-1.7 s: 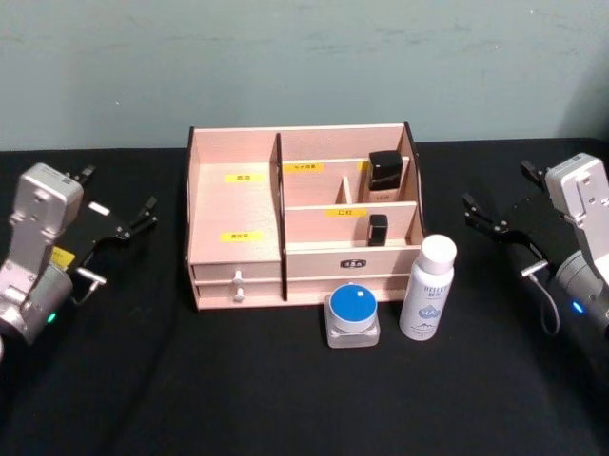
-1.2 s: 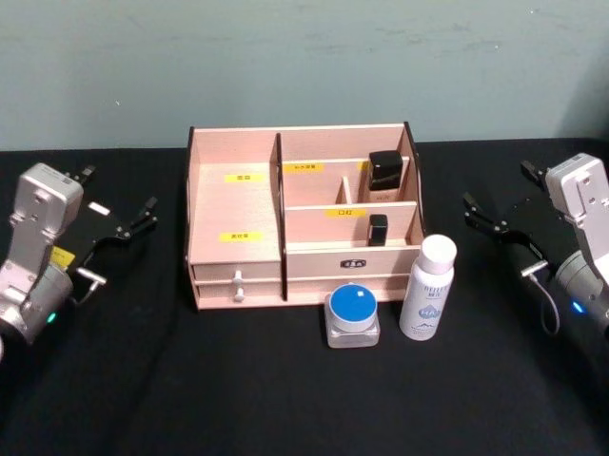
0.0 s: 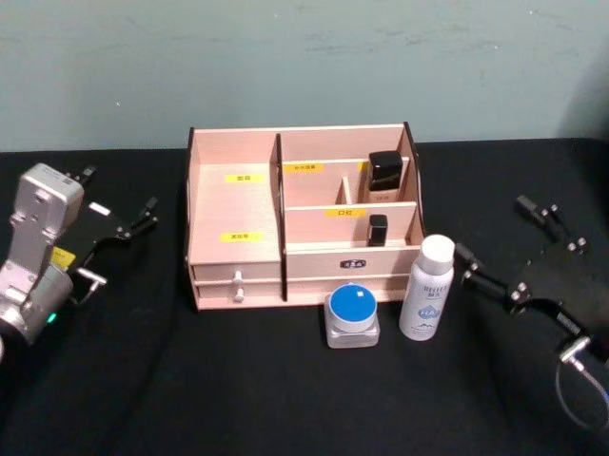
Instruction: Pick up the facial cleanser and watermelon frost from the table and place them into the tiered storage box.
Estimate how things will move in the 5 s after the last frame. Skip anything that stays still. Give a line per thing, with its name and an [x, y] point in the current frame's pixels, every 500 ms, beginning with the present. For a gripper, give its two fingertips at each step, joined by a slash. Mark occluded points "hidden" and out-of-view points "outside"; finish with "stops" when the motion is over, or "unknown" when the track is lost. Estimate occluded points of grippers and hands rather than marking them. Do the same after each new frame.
white bottle: [427, 289] [427, 289] [427, 289] [427, 289] [427, 289] [427, 289] [427, 289] [427, 289] [422, 280] [397, 247] [361, 195]
robot's right gripper: [459, 250]/[518, 206] [443, 295]/[496, 253] [437, 310]/[487, 272] [423, 306]/[472, 267] [411, 294]/[460, 258] [407, 294]/[456, 257] [413, 288]/[450, 260] [417, 285]/[446, 262] [413, 278]/[443, 256] [384, 246]/[414, 218] [342, 187]/[372, 158]

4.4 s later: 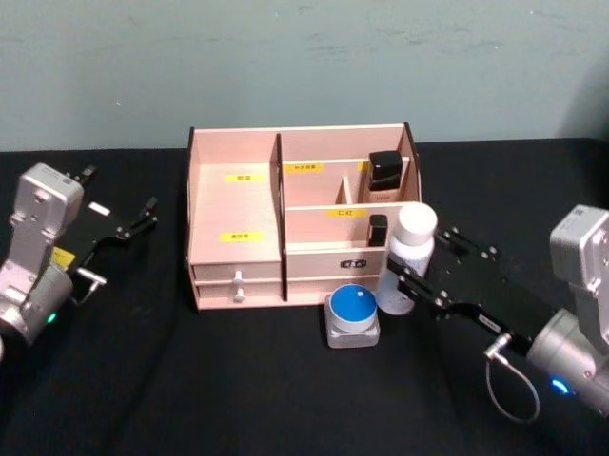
white bottle: [405, 259] [364, 199] [349, 176] [335, 152] [328, 153] [324, 159] [321, 166] [324, 175] stops
robot's right gripper: [394, 257]/[423, 230] [351, 199]/[381, 169] [328, 160]/[359, 133] [321, 146]/[351, 121] [313, 143]/[343, 119] [309, 152]/[338, 129] [307, 166]/[335, 143] [310, 175]/[337, 152] [306, 177]/[341, 148] [309, 170]/[355, 132] [344, 203]/[395, 162]

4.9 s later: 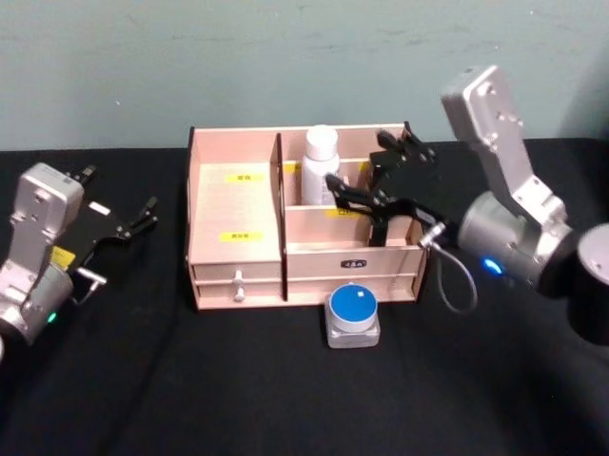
robot's right gripper: [334, 183]/[383, 142] [364, 279]/[419, 232] [372, 341]/[426, 295] [359, 348]/[411, 306] [353, 344]/[403, 305] [345, 336]/[396, 298] [338, 334]/[388, 297] [332, 330]/[381, 293] [325, 328]/[373, 291] [325, 328]/[373, 292] [331, 321]/[366, 296]

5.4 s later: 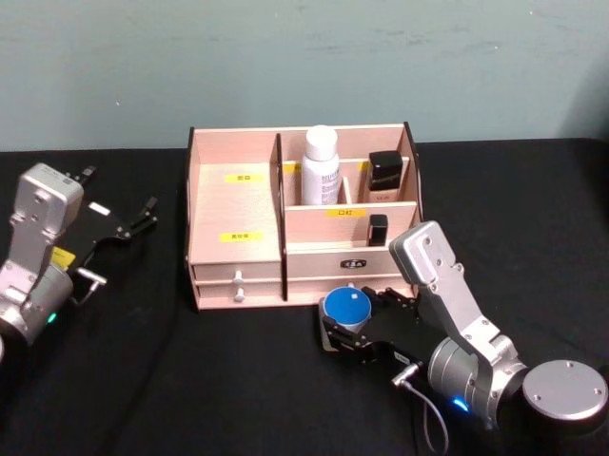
clear jar with blue lid: [345, 320] [344, 318] [330, 297] [291, 263] [252, 240] [246, 215] [243, 207] [240, 202] [240, 204] stops
robot's right gripper: [331, 321]/[366, 296] [330, 320]/[364, 294] [317, 300]/[351, 270] [280, 268]/[315, 234] [236, 243]/[271, 209] [231, 215]/[265, 186] [226, 205]/[261, 177] [225, 203]/[259, 175] [228, 208]/[262, 181] [225, 211]/[265, 179] [219, 193]/[268, 151]

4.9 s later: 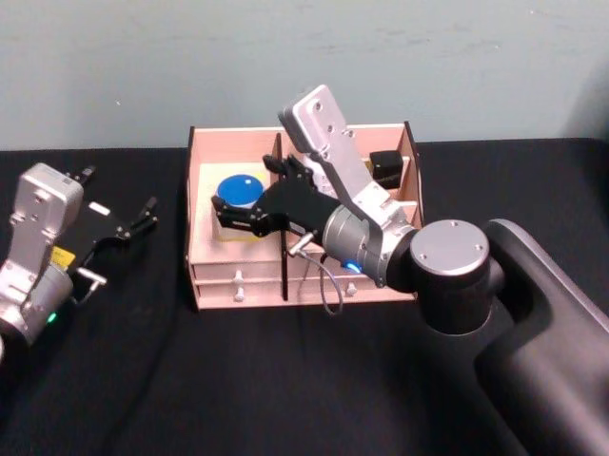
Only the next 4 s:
robot's right gripper: [220, 201]/[269, 161] [263, 140]/[321, 96] [388, 122]/[457, 89] [452, 158]/[519, 135] [446, 185]/[510, 163] stops

